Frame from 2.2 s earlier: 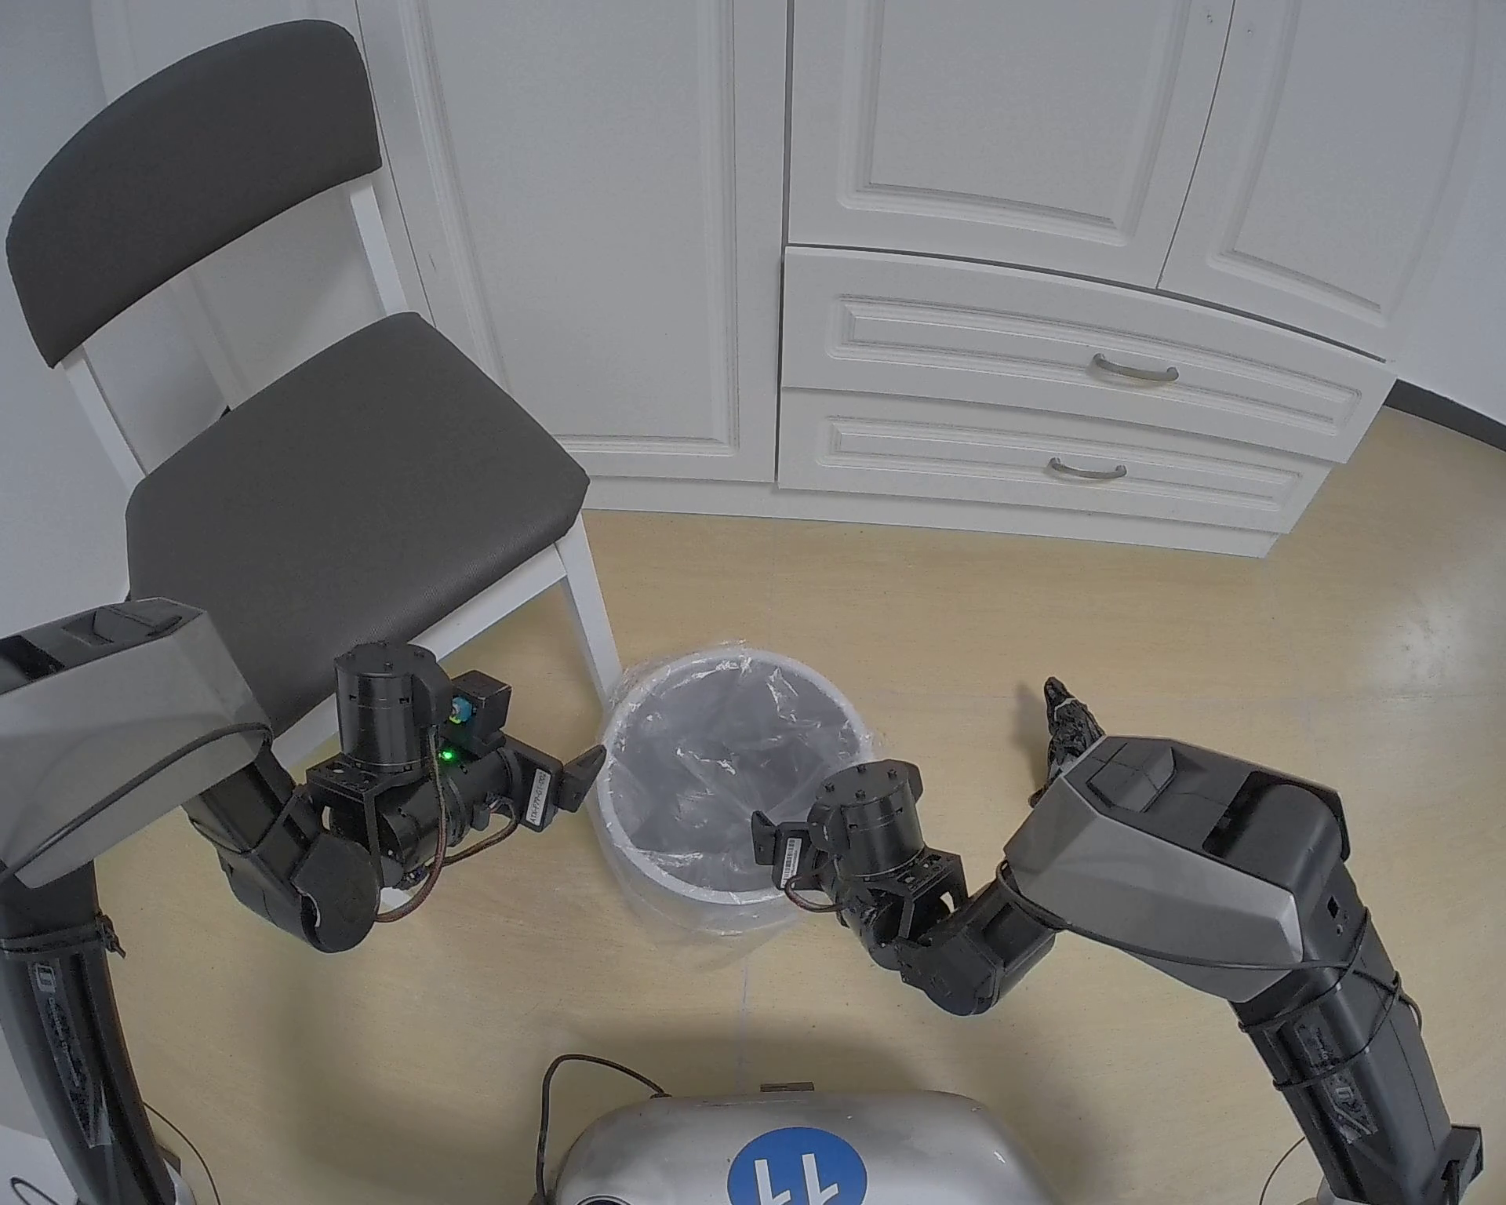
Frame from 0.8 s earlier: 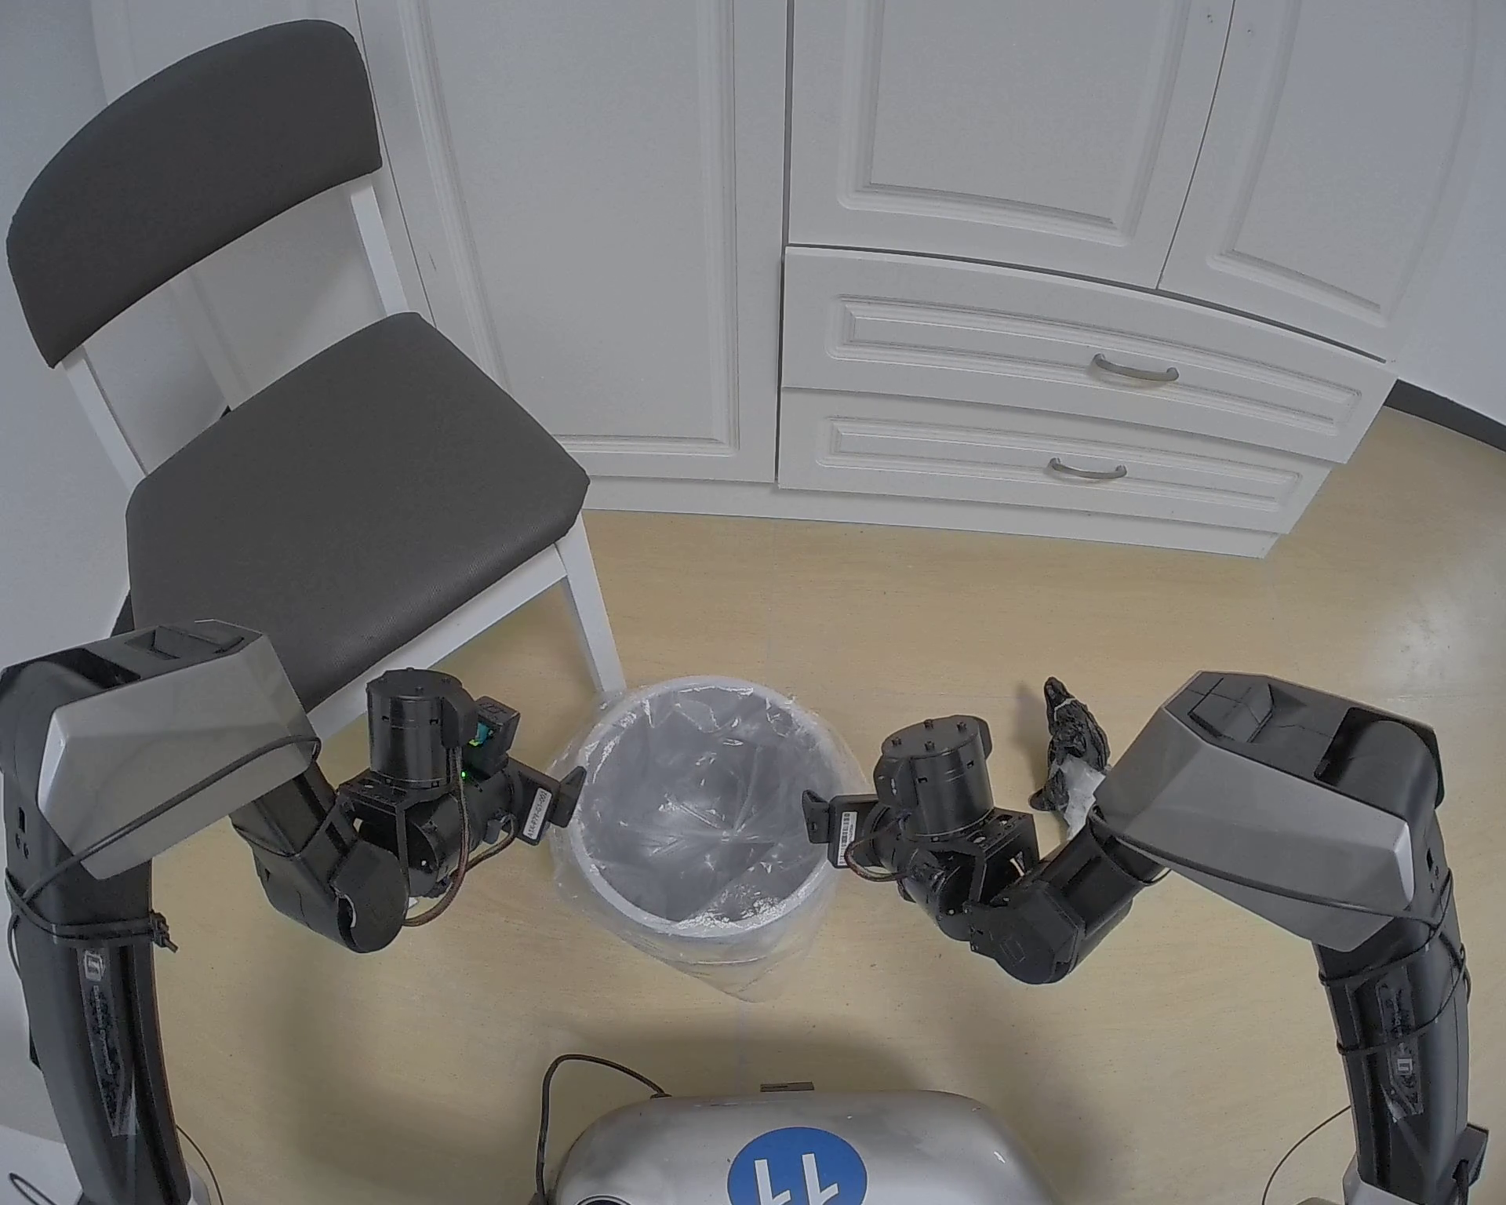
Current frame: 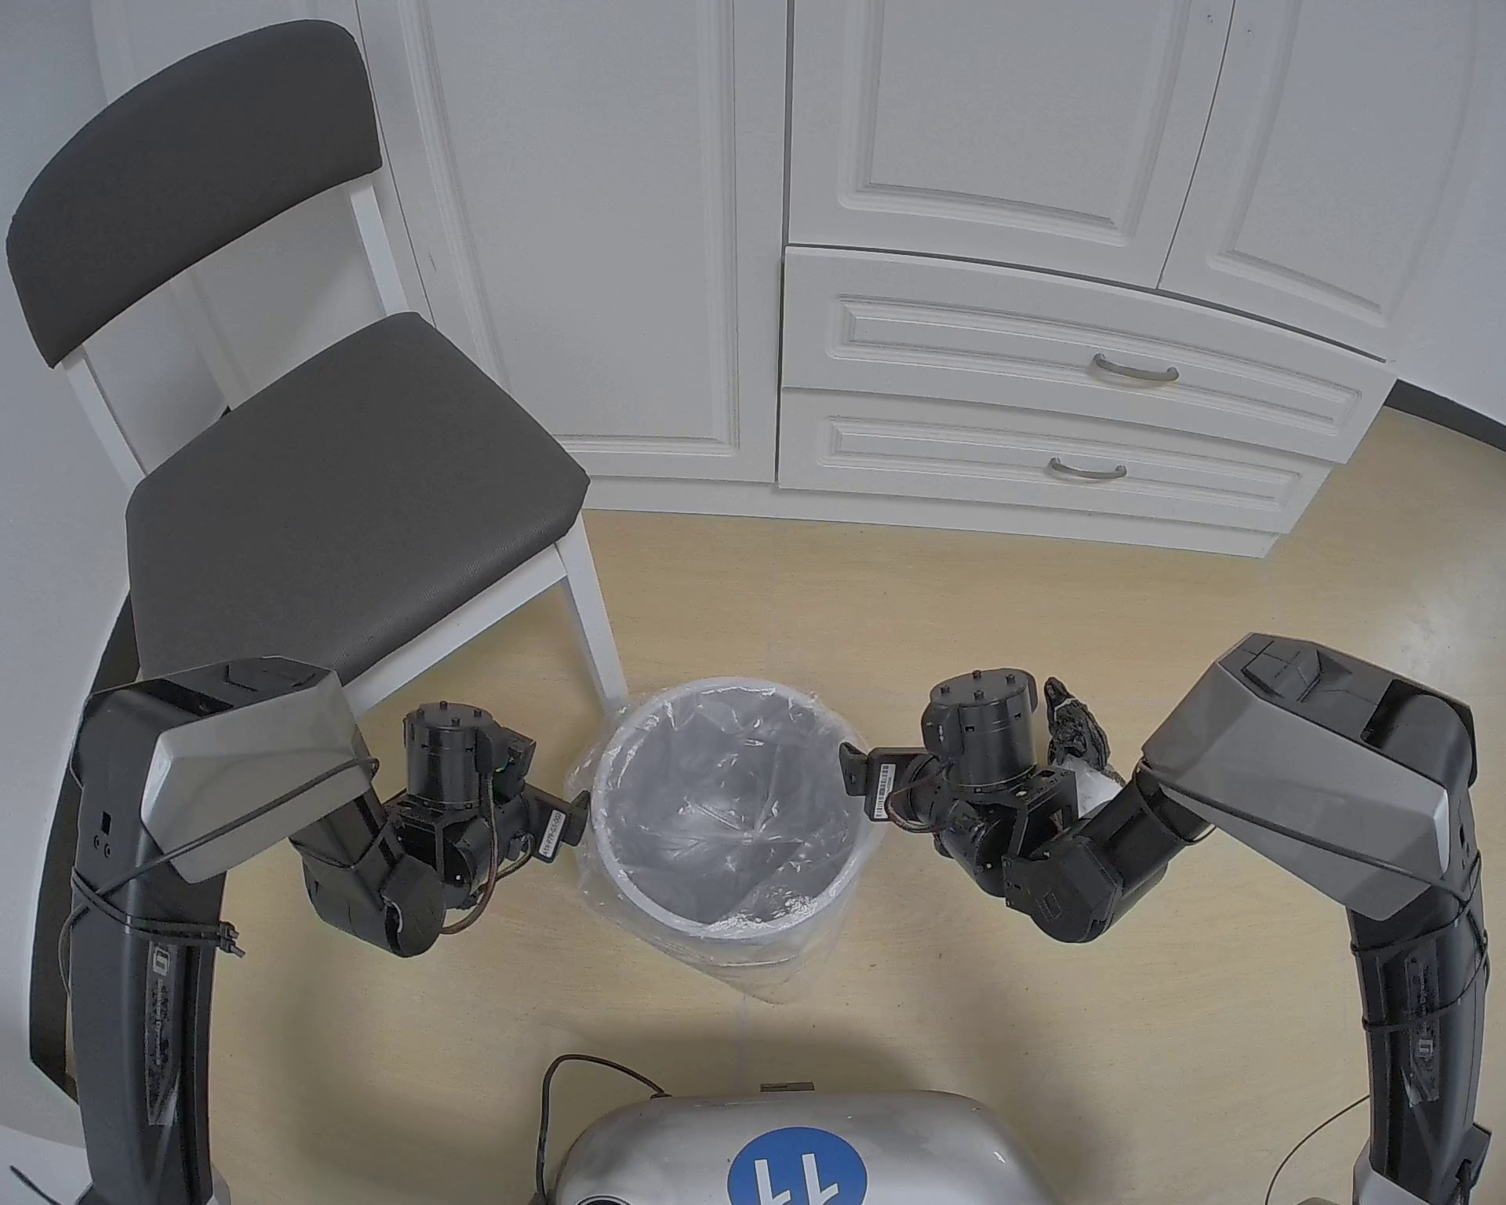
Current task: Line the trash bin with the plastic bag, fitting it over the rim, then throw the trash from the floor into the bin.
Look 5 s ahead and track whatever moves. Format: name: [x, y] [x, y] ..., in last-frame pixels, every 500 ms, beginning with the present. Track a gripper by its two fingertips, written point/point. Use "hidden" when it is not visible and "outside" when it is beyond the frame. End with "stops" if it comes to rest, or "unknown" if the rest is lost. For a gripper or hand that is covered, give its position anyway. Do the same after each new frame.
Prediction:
white round trash bin: [732, 814] [765, 812] [775, 825] stops
clear plastic bin liner: [727, 828] [758, 826] [767, 835] stops
robot's left gripper: [488, 751]/[584, 795] [537, 787]/[632, 829] [561, 817]/[655, 857] [542, 818]/[635, 859] [507, 784]/[602, 835] [504, 792]/[603, 854] [429, 763]/[550, 834] [268, 675]/[391, 717] [144, 620]/[265, 622] [60, 566]/[173, 558] [45, 614]/[165, 627]
robot's right gripper: [850, 748]/[958, 747] [866, 735]/[973, 736] [870, 733]/[977, 733] [874, 738]/[982, 735] [897, 745]/[1008, 731] [980, 695]/[1097, 672] [1094, 678]/[1211, 660] [1262, 751]/[1372, 724] [1289, 548]/[1395, 563] [1183, 548]/[1262, 598] [1135, 665]/[1204, 704]

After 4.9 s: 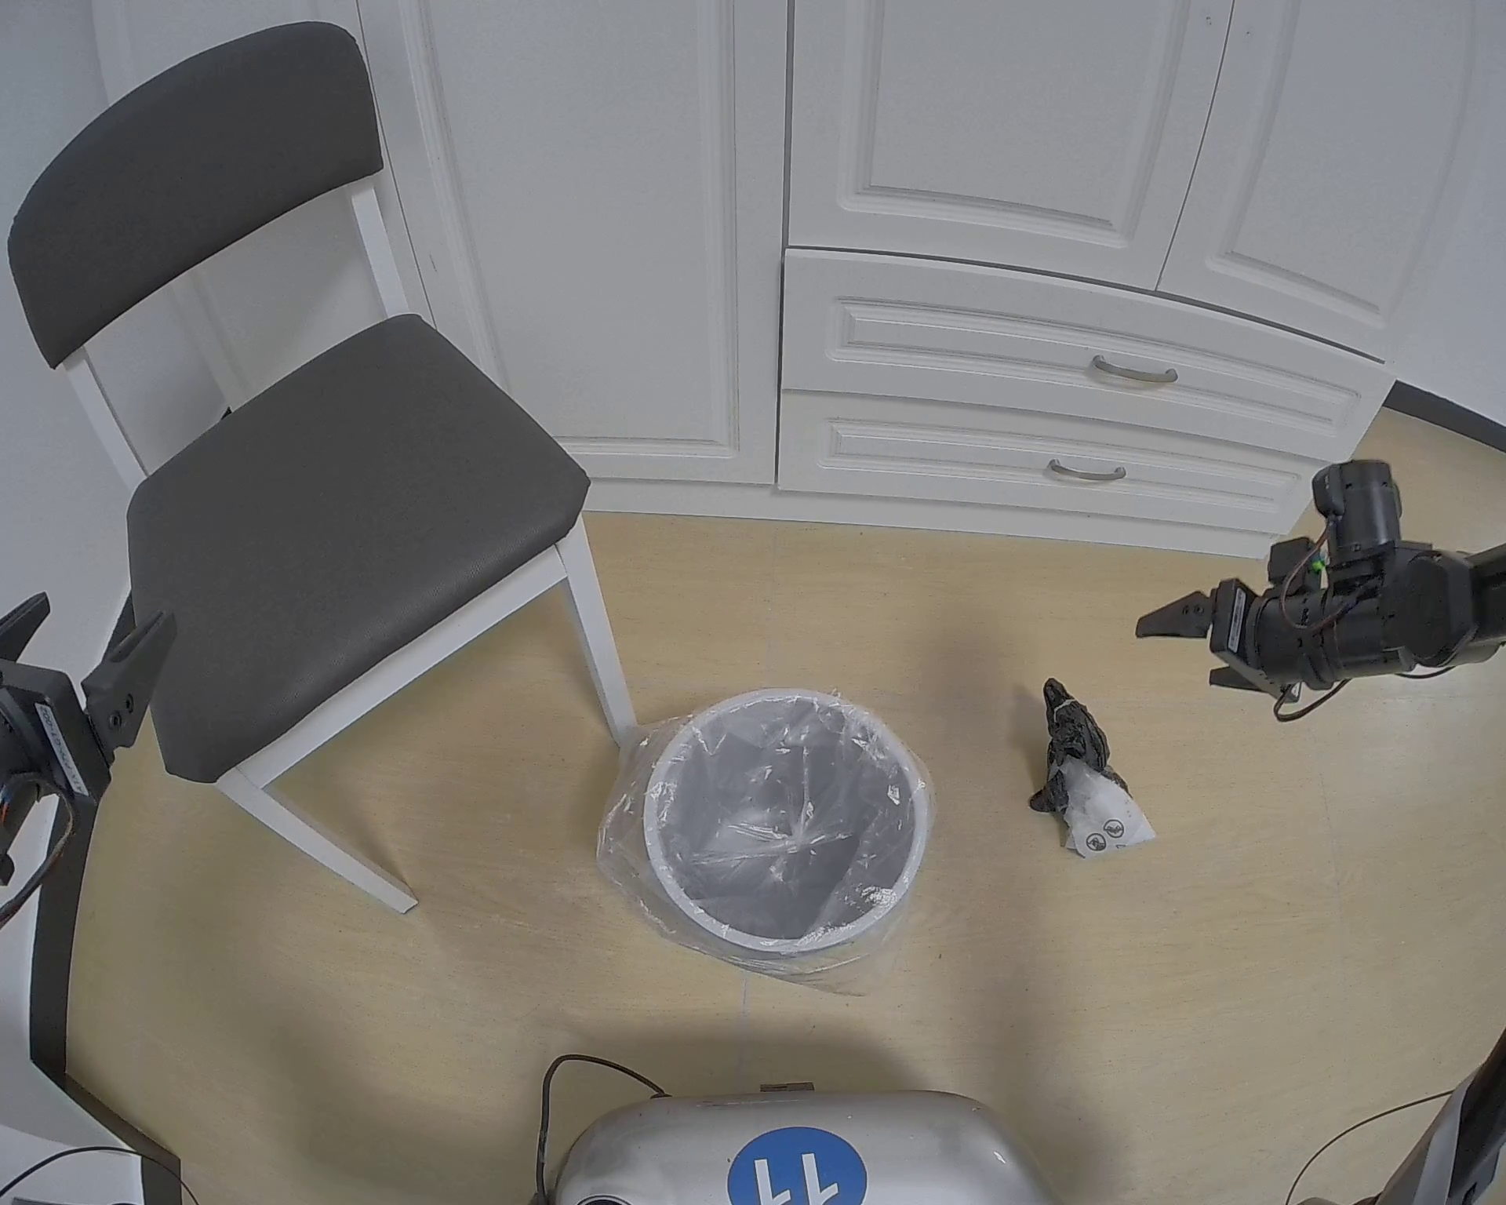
crumpled black plastic bag: [1075, 748] [1075, 748] [1075, 748] [1075, 748] [1071, 748] [1057, 741] [1057, 737] [1065, 703] [1074, 670] [1101, 602] [1117, 541]
white printed wrapper: [1101, 810] [1101, 810] [1101, 810] [1101, 810] [1099, 812] [1083, 807] [1078, 803] [1090, 775] [1103, 748] [1138, 689] [1168, 651]
robot's left gripper: [45, 605]/[165, 614] [56, 641]/[179, 662] [72, 663]/[198, 702] [73, 670]/[201, 719] [77, 678]/[204, 728] [77, 680]/[205, 731] [78, 682]/[206, 735] [81, 684]/[209, 738] [71, 674]/[200, 728] [51, 660]/[179, 714] [39, 654]/[167, 708]
robot's right gripper: [1143, 633]/[1213, 677] [1109, 705]/[1174, 736] [1086, 709]/[1155, 730] [1066, 757]/[1133, 773] [1055, 779]/[1123, 790] [1044, 768]/[1111, 780] [1077, 774]/[1082, 775] [1074, 768]/[1080, 768] [1084, 733]/[1090, 734] [1131, 641]/[1138, 642] [1147, 593]/[1155, 591]

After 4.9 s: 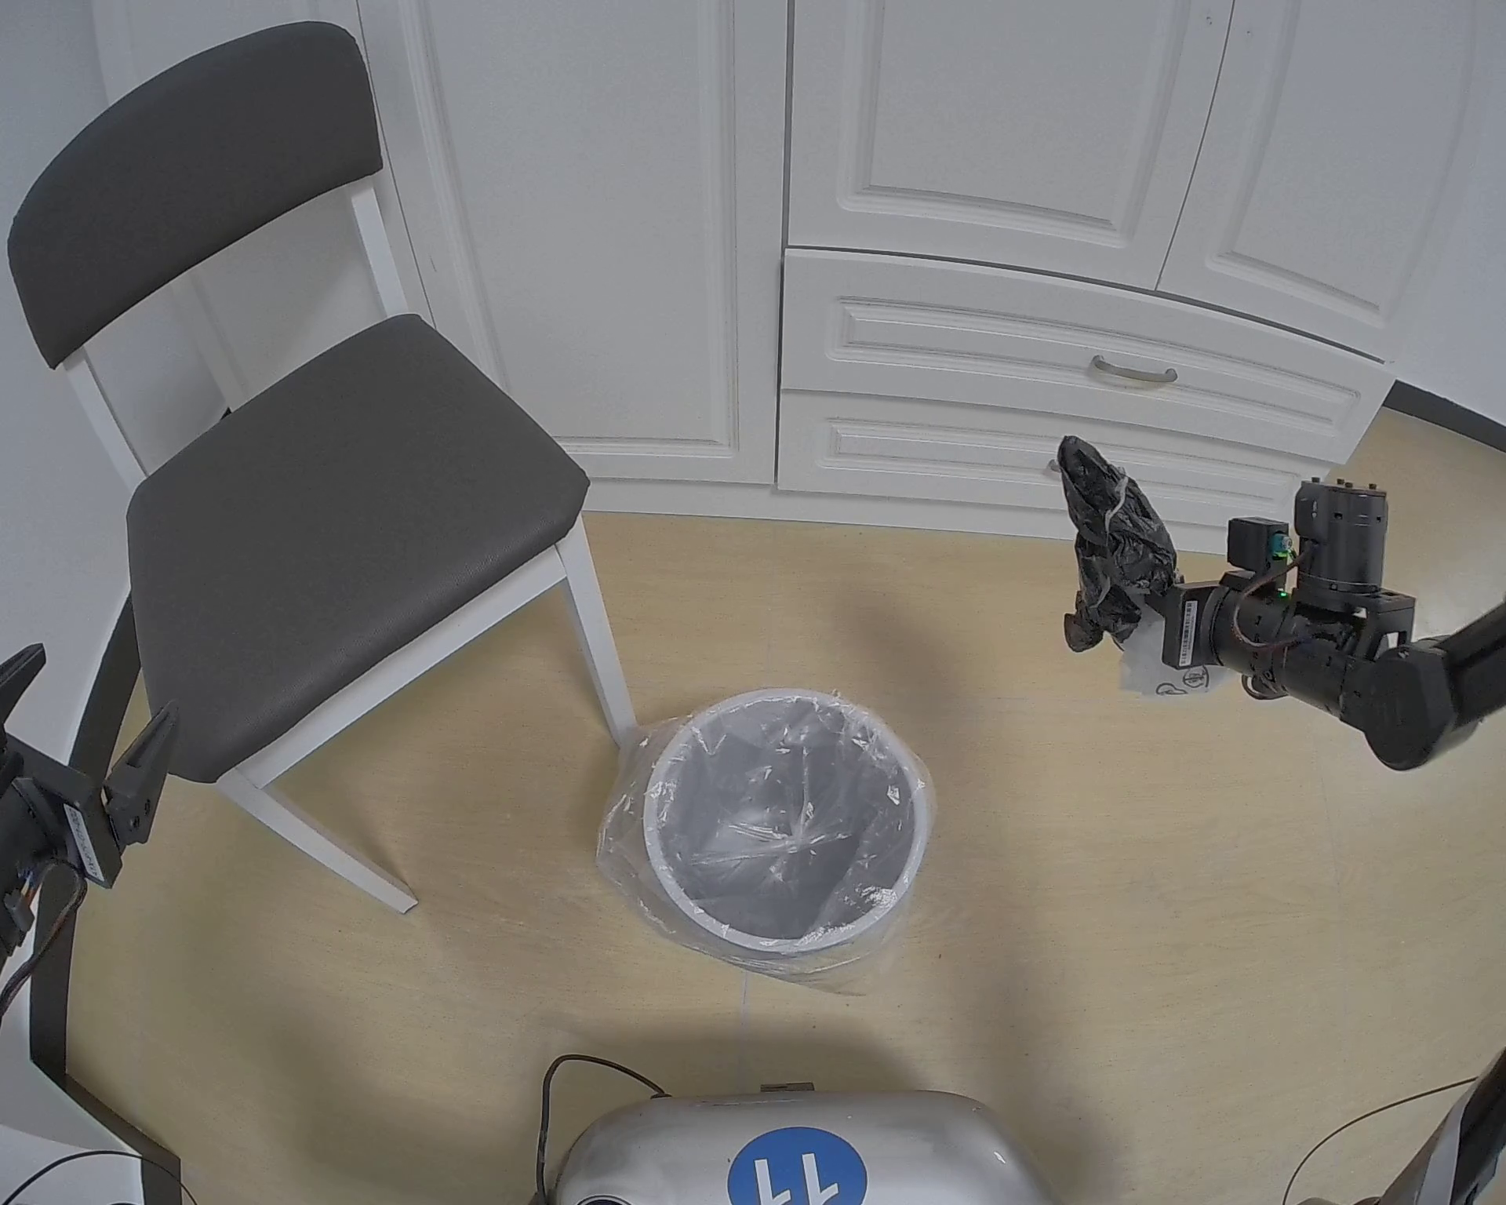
crumpled black plastic bag: [1118, 544] [1113, 532] [999, 513] [902, 568] [818, 670] [764, 741] [756, 765] [750, 763] [745, 743] [741, 723] [740, 719]
white printed wrapper: [1170, 650] [1162, 659] [1020, 669] [912, 719] [829, 795] [775, 847] [766, 862] [758, 855] [751, 833] [744, 811] [746, 804]
robot's left gripper: [41, 655]/[169, 708] [30, 648]/[157, 700] [13, 631]/[138, 680] outside/[113, 662] outside/[102, 656] outside/[100, 657] outside/[109, 679] outside/[111, 686] outside/[113, 689] outside/[121, 708] outside/[121, 710]
robot's right gripper: [1150, 596]/[1158, 595] [1149, 578]/[1158, 573] [1063, 527]/[1073, 523] [841, 686]/[851, 683] [807, 746]/[816, 745] [783, 793]/[791, 793] [772, 820]/[780, 820] [778, 823]/[785, 823] [754, 789]/[762, 790] [752, 756]/[759, 757] [760, 737]/[767, 737]

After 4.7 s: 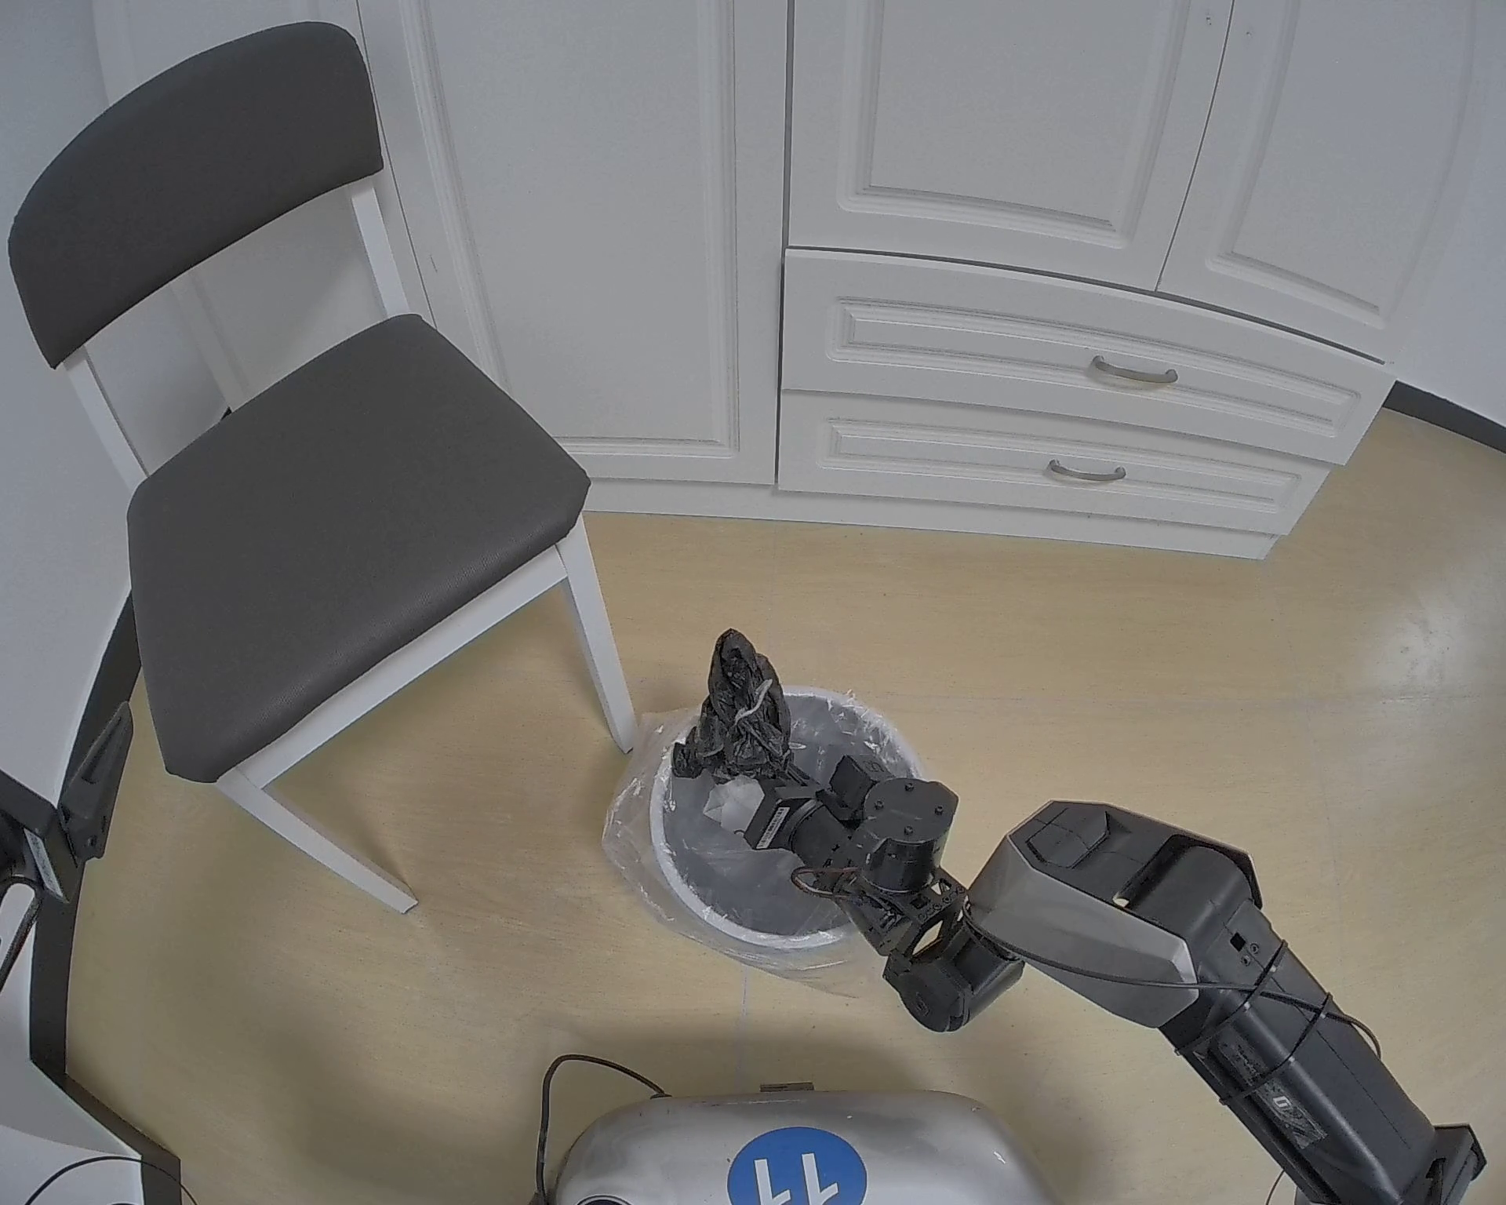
crumpled black plastic bag: [739, 716] [742, 721] [745, 728] [749, 743] [746, 758] [759, 786] [769, 803] stops
white printed wrapper: [741, 803] [749, 805] [757, 810] [762, 825] hidden [767, 857] stops
robot's left gripper: outside/[121, 709] outside/[123, 714] outside/[123, 717] outside/[125, 719] outside/[125, 725] outside/[110, 733] outside/[108, 734] outside/[88, 757] outside/[82, 762] outside/[99, 781] outside/[118, 797]
robot's right gripper: [757, 753]/[764, 753] [760, 737]/[767, 737] [770, 759]/[778, 757] [774, 772]/[781, 771] [771, 786]/[779, 785] [727, 797]/[818, 780] [727, 798]/[820, 780] [727, 796]/[820, 776] [731, 793]/[824, 772] [751, 813]/[847, 782] [823, 818]/[925, 791]

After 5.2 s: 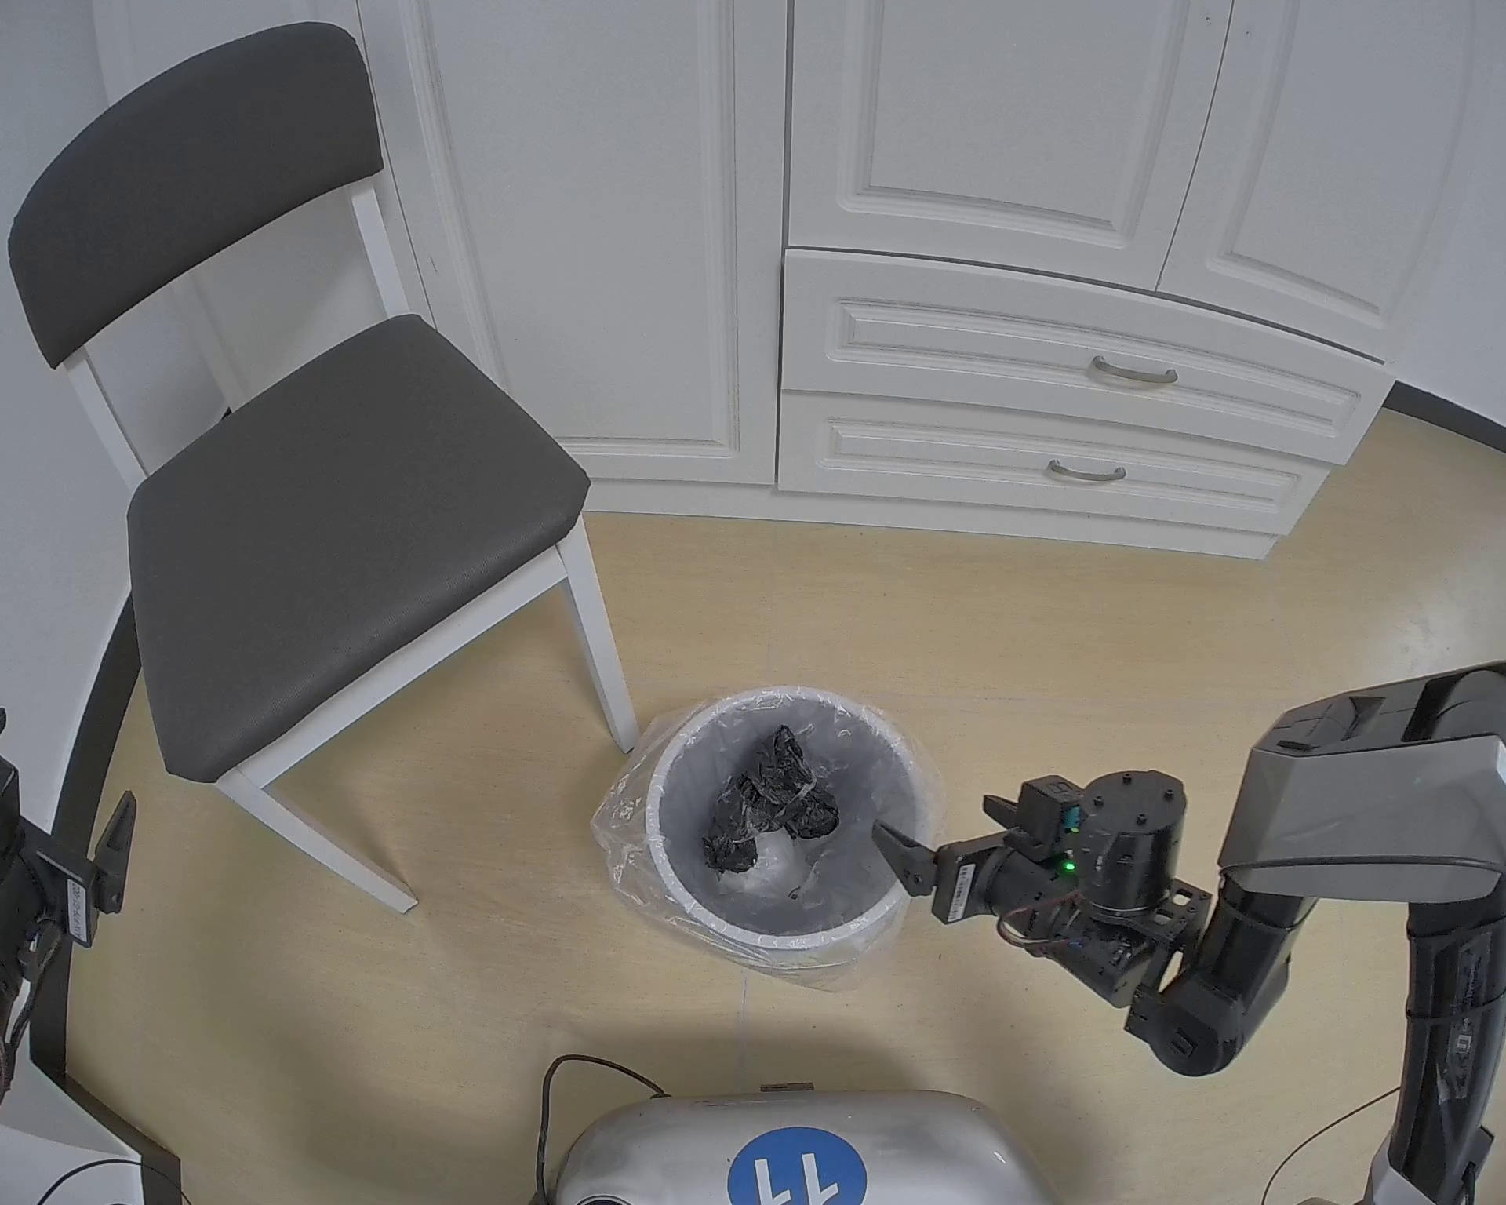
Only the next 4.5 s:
robot's left gripper: [2, 719]/[125, 797] [52, 780]/[178, 852] [121, 824]/[249, 892] [8, 742]/[120, 784] outside outside outside/[17, 965] [22, 985]/[128, 1049] [66, 1007]/[171, 1064] [74, 1017]/[179, 1071]
robot's right gripper: [880, 826]/[984, 802] [1010, 891]/[1116, 866] [1125, 824]/[1230, 810] [1307, 733]/[1410, 706] outside outside [1469, 959]/outside [1427, 1000]/[1503, 952] [1399, 1035]/[1472, 966] [1407, 1021]/[1488, 968]

